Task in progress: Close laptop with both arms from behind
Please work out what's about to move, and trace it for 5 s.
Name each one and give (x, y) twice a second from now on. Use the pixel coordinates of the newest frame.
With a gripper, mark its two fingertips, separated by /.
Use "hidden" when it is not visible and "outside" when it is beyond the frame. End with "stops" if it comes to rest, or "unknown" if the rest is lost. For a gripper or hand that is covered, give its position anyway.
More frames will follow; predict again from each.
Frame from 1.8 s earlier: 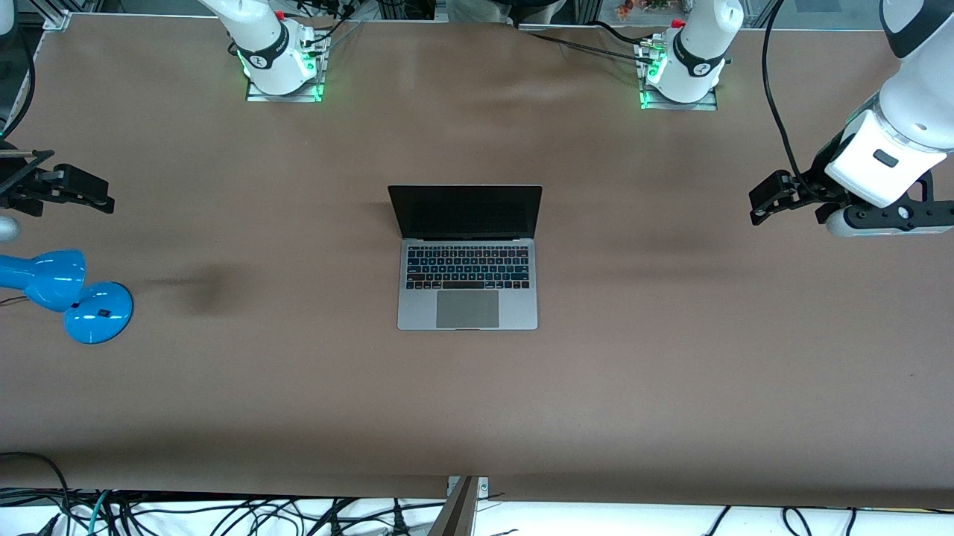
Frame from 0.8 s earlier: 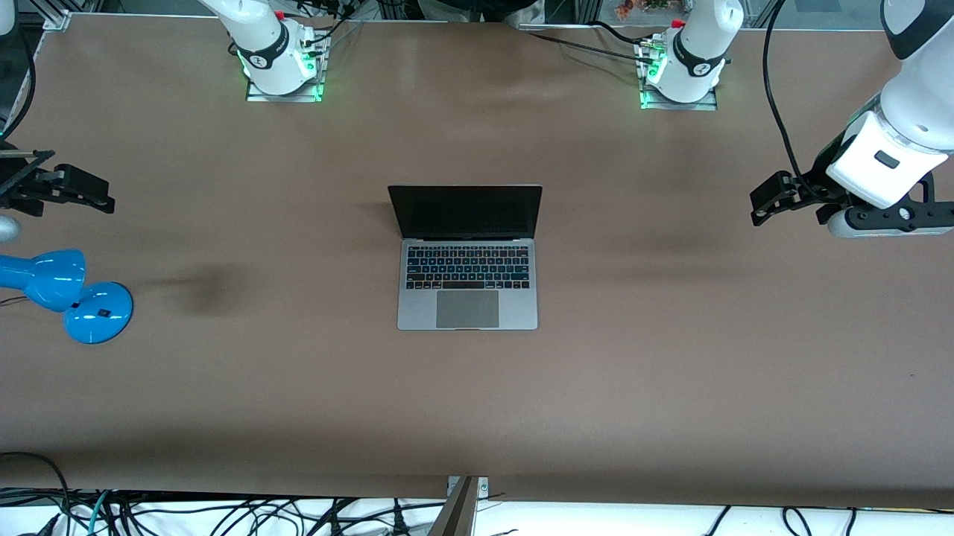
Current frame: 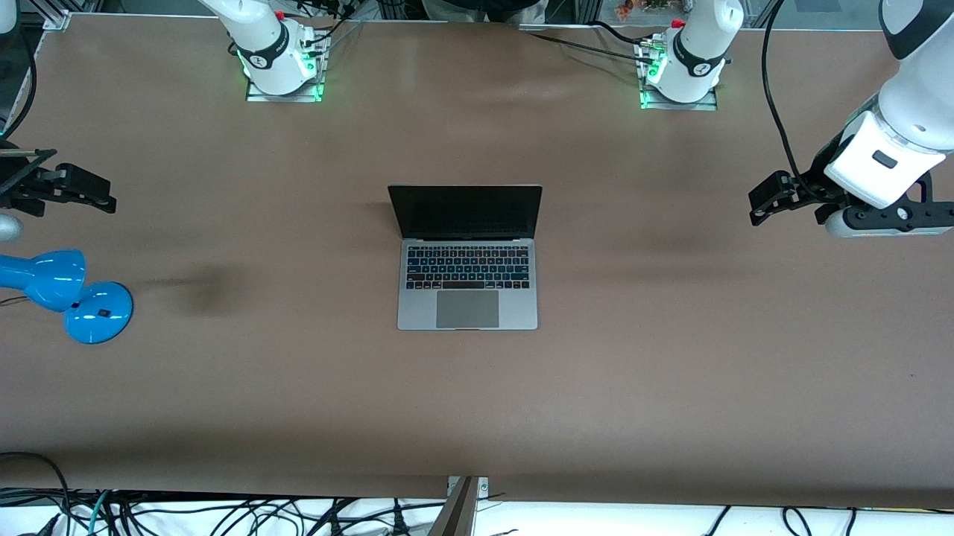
robot's left gripper: (755, 219)/(816, 217) (753, 217)/(814, 213) (750, 209)/(811, 206) (749, 209)/(809, 206) (741, 209)/(801, 205) (674, 206)/(731, 200) (595, 179)/(649, 170) (548, 163)/(593, 153) (533, 161)/(540, 159) (527, 169)/(527, 169) (520, 176)/(520, 175)
robot's right gripper: (46, 210)/(111, 207) (42, 213)/(108, 211) (50, 205)/(115, 203) (74, 201)/(135, 197) (107, 200)/(167, 192) (185, 195)/(242, 188) (258, 187)/(312, 184) (317, 175)/(364, 175) (374, 161)/(396, 162) (408, 157)/(413, 158) (419, 164)/(424, 164)

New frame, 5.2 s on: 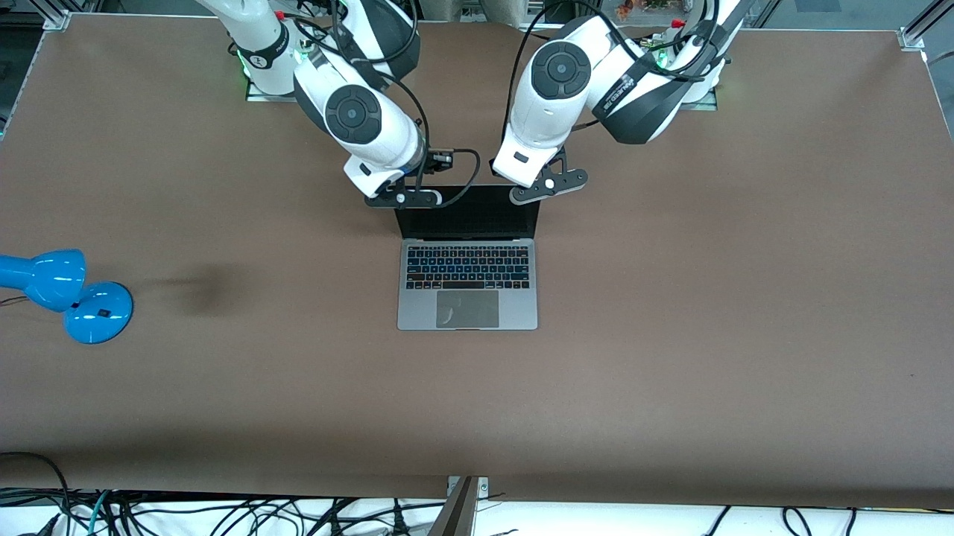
grey laptop: (467, 256) (467, 256) (467, 263) (467, 269) (467, 273) (467, 277) (467, 282) stops
robot's left gripper: (518, 177)/(518, 177) (517, 180)/(517, 180) (521, 180)/(522, 180) (520, 182)/(520, 182) (522, 210)/(522, 210) (522, 221)/(522, 221) (526, 239)/(527, 238) (524, 243)/(525, 243) (526, 249)/(526, 248) (528, 257)/(528, 257) (530, 271)/(530, 270)
robot's right gripper: (427, 171)/(431, 171) (429, 185)/(433, 185) (427, 198)/(431, 198) (425, 210)/(429, 210) (425, 211)/(429, 211) (425, 216)/(428, 216) (420, 230)/(423, 229) (415, 246)/(418, 245) (414, 254)/(416, 253) (412, 264)/(415, 263) (411, 272)/(413, 271)

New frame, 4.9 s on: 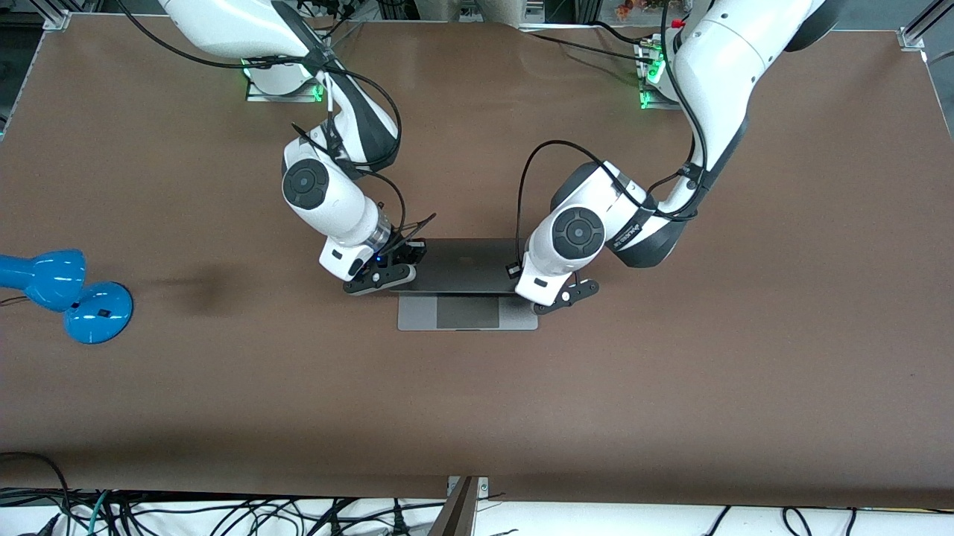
robot's left gripper: (530, 266)/(531, 266) (530, 279)/(530, 279) (528, 287)/(529, 287) (532, 291)/(533, 290) (532, 294)/(532, 294) (529, 295)/(529, 295) (529, 296)/(529, 296) (533, 286)/(546, 280) (540, 250)/(585, 237) (583, 237)/(633, 226) (656, 252)/(711, 246)
robot's right gripper: (410, 271)/(413, 270) (412, 277)/(414, 276) (408, 288)/(411, 287) (410, 295)/(413, 294) (409, 301)/(412, 300) (410, 304)/(412, 303) (407, 307)/(417, 303) (376, 300)/(413, 288) (313, 267)/(356, 258) (213, 235)/(262, 230) (127, 211)/(182, 213)

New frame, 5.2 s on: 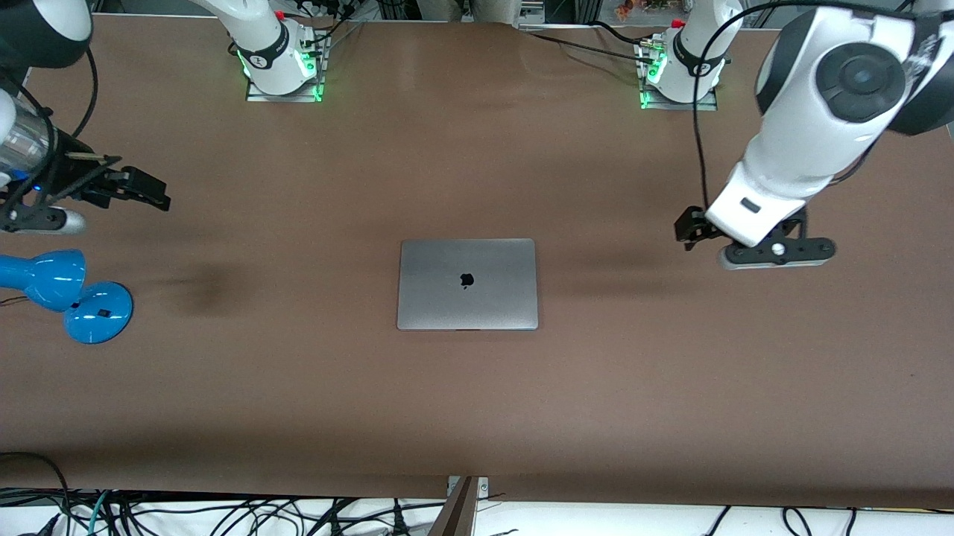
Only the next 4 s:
robot's left gripper: (687, 245)/(745, 241) (755, 212)/(819, 208) (788, 186)/(856, 180) (783, 177)/(849, 172) (779, 163)/(844, 157) (777, 169)/(841, 164) (790, 173)/(855, 167) (784, 182)/(848, 177) (783, 188)/(847, 183)
robot's right gripper: (111, 203)/(166, 206) (79, 174)/(137, 177) (68, 162)/(127, 164) (71, 151)/(131, 151) (77, 159)/(137, 160) (81, 163)/(140, 165) (78, 164)/(137, 166) stops

